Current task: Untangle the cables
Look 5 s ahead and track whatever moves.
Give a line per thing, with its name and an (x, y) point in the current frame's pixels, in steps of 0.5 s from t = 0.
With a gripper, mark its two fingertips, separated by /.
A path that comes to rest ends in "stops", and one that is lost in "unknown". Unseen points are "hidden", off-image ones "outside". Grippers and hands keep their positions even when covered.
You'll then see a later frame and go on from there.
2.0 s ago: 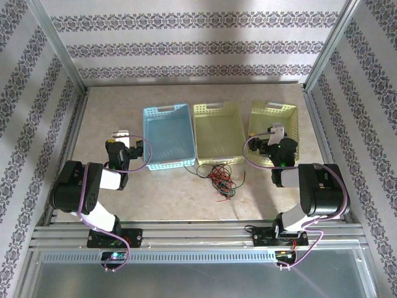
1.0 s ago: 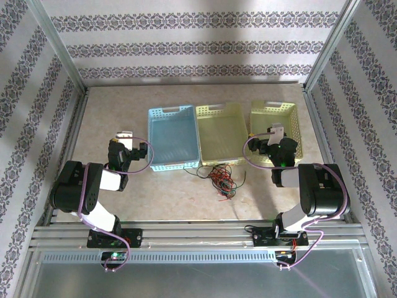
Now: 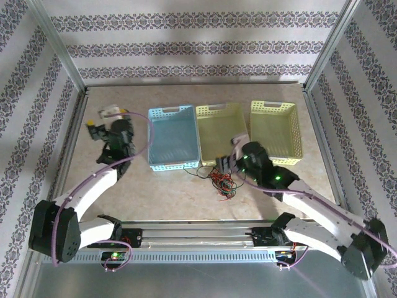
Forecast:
red cable: (221, 178) (221, 178) (222, 178) (223, 177) (227, 174) (233, 161) (239, 155) (236, 155) (239, 157) (244, 160) (254, 151)
red cable: (221, 178) (221, 178) (221, 178) (222, 179) (224, 179) (230, 174) (237, 169) (235, 168) (239, 169) (220, 171) (210, 171)
red cable: (223, 186) (223, 186) (223, 186) (223, 187) (223, 187) (226, 182) (234, 176) (233, 175) (239, 176) (219, 180) (207, 179)
black cables: (220, 178) (220, 178) (221, 178) (222, 180) (225, 181) (231, 180) (239, 176) (238, 175) (244, 179) (224, 185) (213, 185)
green cables: (226, 186) (226, 186) (226, 186) (226, 187) (227, 188) (230, 182) (238, 174) (235, 174) (239, 177) (218, 179) (205, 179)
robot's left gripper: (92, 121)/(116, 113) (169, 148)/(192, 153) (177, 157)/(198, 162) (195, 170)/(212, 181) (209, 171)/(224, 184) (217, 171)/(227, 179) (215, 174)/(226, 183) (218, 172)/(230, 187) (230, 180)/(230, 180) (209, 182)/(209, 183) (193, 183)/(194, 183)
robot's right gripper: (220, 155)/(239, 149) (218, 180)/(229, 175) (218, 184)/(227, 180) (223, 180)/(223, 180) (225, 165)/(225, 165) (239, 149)/(239, 149) (244, 137)/(244, 137) (240, 140)/(240, 140) (242, 144)/(242, 144) (271, 146)/(271, 146) (293, 133)/(293, 133)

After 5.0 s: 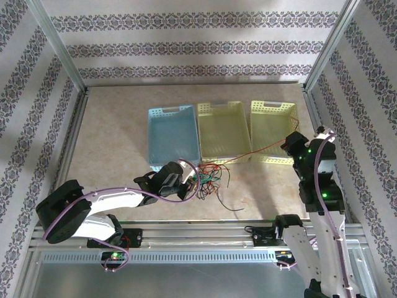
red cable: (254, 151) (263, 139) (239, 152) (223, 165) (228, 173) (227, 174) (225, 171) (224, 167) (232, 154) (253, 149) (278, 147)
red cable: (210, 171) (211, 169) (210, 171) (209, 172) (210, 173) (210, 173) (211, 172) (212, 171) (217, 166) (222, 161) (224, 160)
red cable: (207, 179) (208, 178) (209, 179) (211, 180) (212, 180) (212, 180) (212, 180) (213, 180) (216, 177) (214, 178) (211, 179)
black cables: (213, 185) (214, 182) (213, 183) (213, 185) (213, 185) (213, 185) (214, 185) (215, 185) (220, 182) (218, 184) (214, 184)
robot's left gripper: (194, 183)/(194, 183) (196, 178)/(196, 178) (194, 184)/(194, 184) (196, 183)/(197, 184) (198, 184)/(198, 184) (199, 185)/(199, 185) (199, 185)/(199, 185) (199, 186)/(200, 186) (205, 180)/(205, 180) (200, 185)/(200, 185) (193, 186)/(194, 186)
robot's right gripper: (293, 133)/(293, 133) (315, 116)/(315, 116) (254, 123)/(254, 123) (225, 172)/(231, 172) (218, 163)/(228, 163) (216, 159)/(219, 159) (215, 158)/(217, 158) (214, 156)/(214, 156) (226, 142)/(226, 142) (254, 125)/(254, 125) (276, 122)/(276, 122)

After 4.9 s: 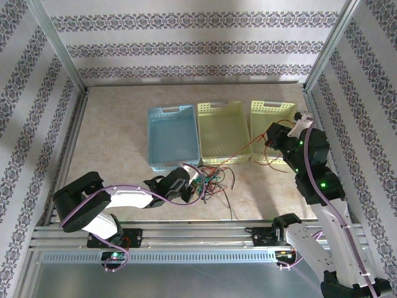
red cable: (275, 148) (290, 144) (277, 138) (276, 137) (272, 135) stops
red cable: (225, 160) (220, 160) (220, 161) (220, 161) (220, 161) (220, 161) (220, 162) (220, 163) (222, 161) (230, 149) (259, 131)
robot's right gripper: (271, 123)/(271, 123) (301, 115)/(301, 115) (281, 111)/(281, 111) (278, 111)/(278, 111) (272, 118)/(272, 118) (263, 119)/(273, 123) (218, 156)/(228, 156) (219, 157)/(229, 160) (224, 157)/(224, 157) (236, 141)/(236, 141) (276, 115)/(276, 115)

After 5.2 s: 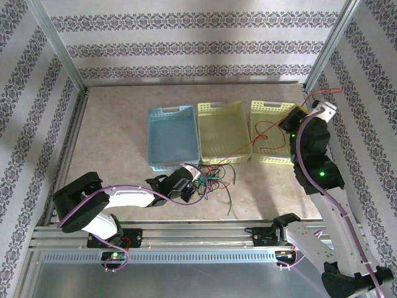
red cable: (275, 124) (294, 96) (294, 78) (298, 68) (293, 98) (280, 122) (269, 129) stops
robot's right gripper: (299, 108)/(299, 108) (311, 74)/(311, 74) (303, 61)/(303, 61) (318, 45)/(318, 45) (291, 101)/(291, 101) (280, 133)/(280, 133) (267, 131)/(267, 131) (267, 128)/(275, 132) (256, 115)/(265, 120) (252, 114)/(261, 119) (259, 122)/(267, 127)

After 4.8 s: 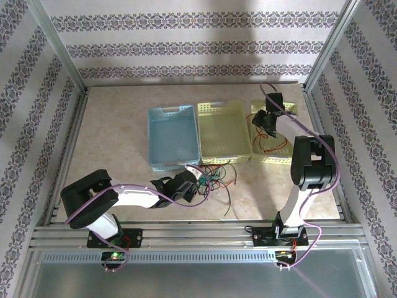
black cables: (217, 181) (216, 182) (213, 183) (212, 183) (216, 183) (222, 184) (223, 185) (223, 185) (228, 183) stops
robot's right gripper: (257, 121)/(265, 126) (248, 132)/(258, 135) (217, 186)/(223, 186) (209, 184)/(214, 183) (213, 182)/(213, 182) (226, 177)/(231, 177) (220, 180)/(227, 179) (217, 181)/(221, 181) (234, 173)/(234, 173) (238, 172)/(238, 173) (229, 175)/(234, 176)

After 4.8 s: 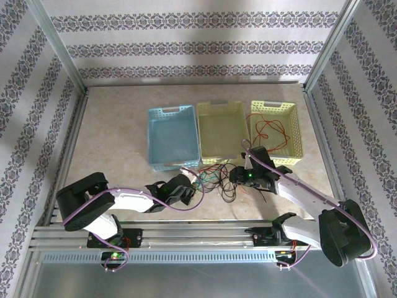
red cable: (220, 174) (218, 176) (223, 165) (233, 147) (265, 116) (282, 112) (276, 128) (273, 135) stops
robot's right gripper: (230, 177)/(236, 178) (231, 175)/(231, 175) (232, 159)/(232, 159) (254, 129)/(254, 129) (287, 100)/(287, 100) (302, 81)/(302, 81) (285, 112)/(285, 112) (278, 129)/(278, 129) (278, 135)/(279, 136) (276, 123)/(285, 129) (233, 180)/(242, 181)

